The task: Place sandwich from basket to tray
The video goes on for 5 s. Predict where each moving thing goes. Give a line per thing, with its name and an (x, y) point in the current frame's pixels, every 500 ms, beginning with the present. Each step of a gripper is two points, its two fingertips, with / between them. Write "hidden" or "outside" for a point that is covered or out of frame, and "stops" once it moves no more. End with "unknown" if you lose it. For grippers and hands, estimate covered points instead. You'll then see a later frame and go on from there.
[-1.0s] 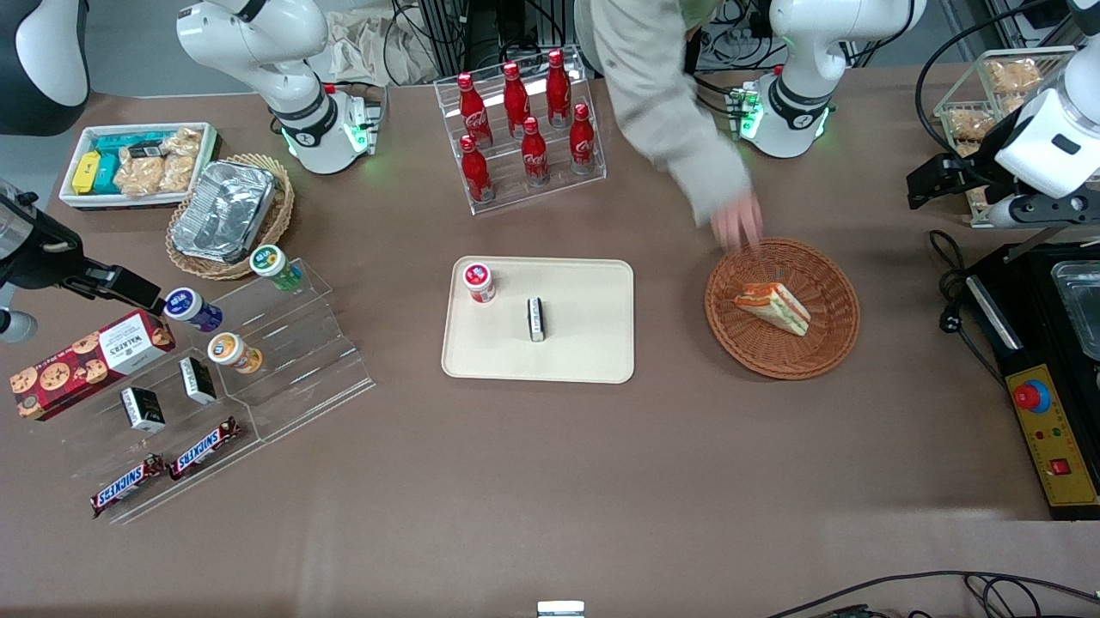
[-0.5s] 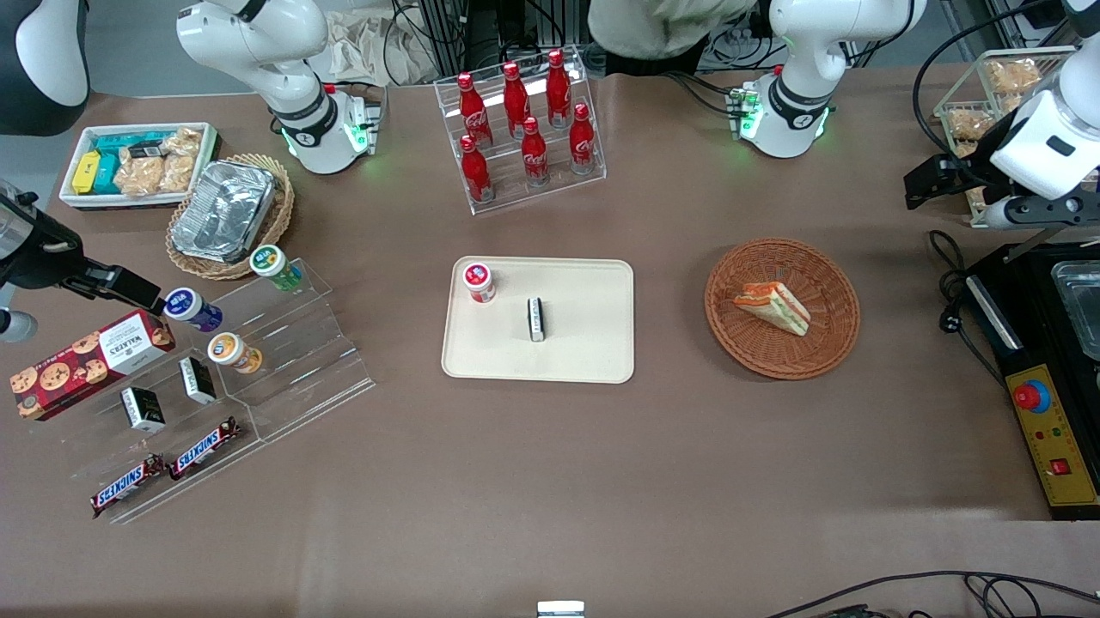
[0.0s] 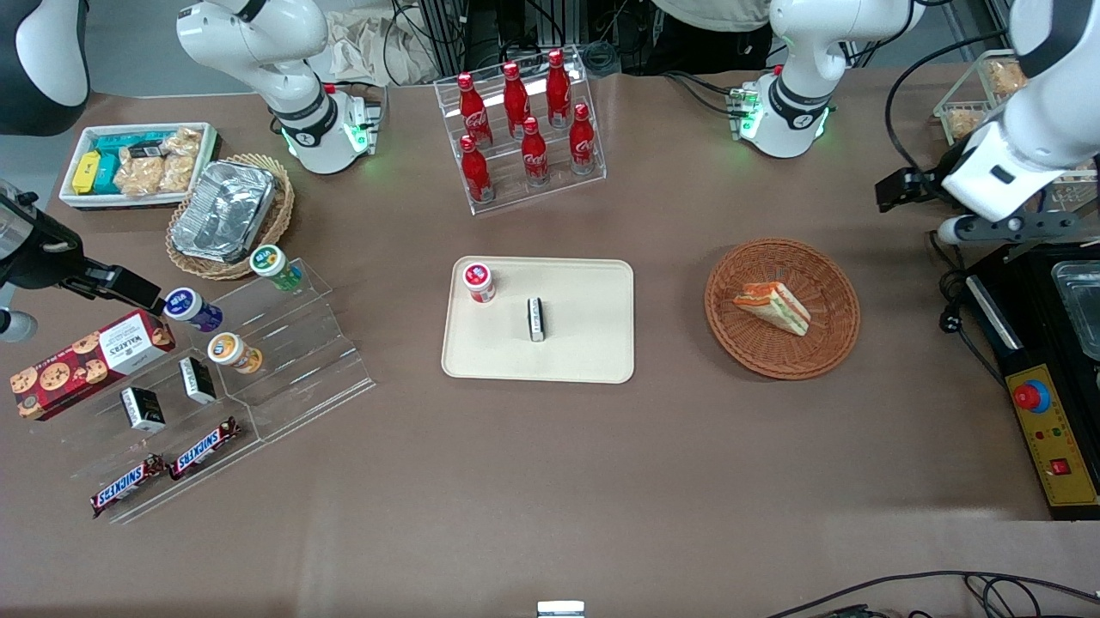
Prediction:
wrapped triangular sandwich: (773, 307) (773, 307) (773, 307) (773, 307) (773, 307) (773, 307) (773, 307) (773, 307) (780, 304) (790, 300) (821, 286)
gripper: (882, 206)/(947, 202) (847, 222)/(904, 214) (816, 232)/(866, 214) (795, 272)/(832, 240) (781, 297)/(804, 260) (766, 302)/(787, 265) (767, 308)/(788, 271) (764, 315)/(784, 279) (769, 308)/(777, 294) (785, 298)/(790, 290) (820, 282)/(825, 275)

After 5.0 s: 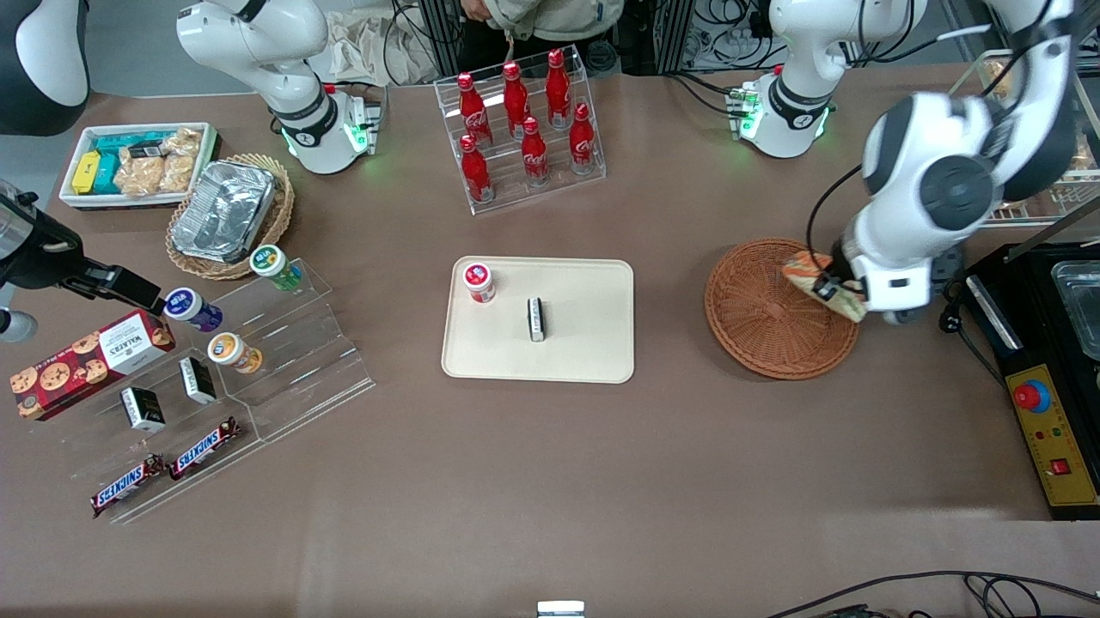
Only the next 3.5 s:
wrapped triangular sandwich: (823, 285) (838, 275) (774, 265) (693, 284) (631, 309) (612, 323) stops
gripper: (825, 280)/(830, 273) (838, 265)/(846, 259) (771, 246)/(780, 241) (672, 256)/(681, 253) (619, 281)/(627, 280) (599, 302)/(607, 302) (596, 307)/(619, 307) (624, 307)/(675, 303)

